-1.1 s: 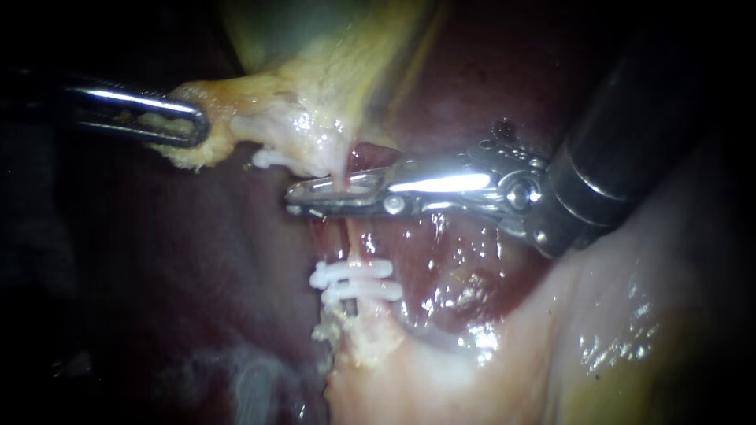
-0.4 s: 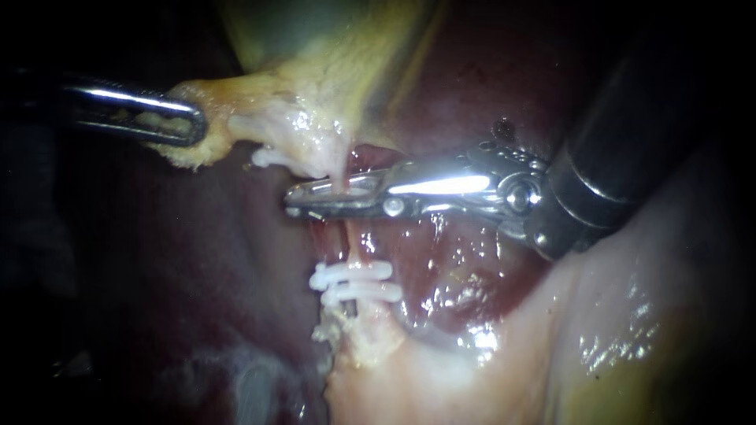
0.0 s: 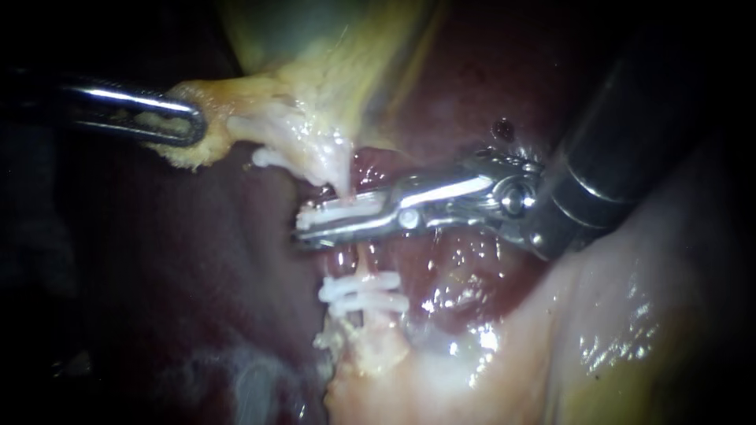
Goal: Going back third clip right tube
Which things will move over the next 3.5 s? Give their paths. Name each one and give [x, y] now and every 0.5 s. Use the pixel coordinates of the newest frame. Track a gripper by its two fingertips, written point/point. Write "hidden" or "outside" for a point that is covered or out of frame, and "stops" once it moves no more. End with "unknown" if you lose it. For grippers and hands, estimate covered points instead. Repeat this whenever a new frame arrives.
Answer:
white surgical clip: [340, 210] [344, 205] [340, 203] [337, 202] [337, 202] [337, 202] [345, 204] [357, 207]
left gripper: [204, 129]/[200, 117] [203, 130]/[199, 118] [201, 130]/[196, 118] [199, 130]/[194, 118] [198, 129]/[193, 118] [199, 128]/[194, 116] [212, 131]/[207, 119] [229, 138]/[224, 125]
right gripper: [299, 210]/[295, 240] [311, 199]/[300, 245] [335, 185]/[326, 240] [371, 177]/[366, 242] [418, 184]/[420, 256] [444, 192]/[451, 267] stops

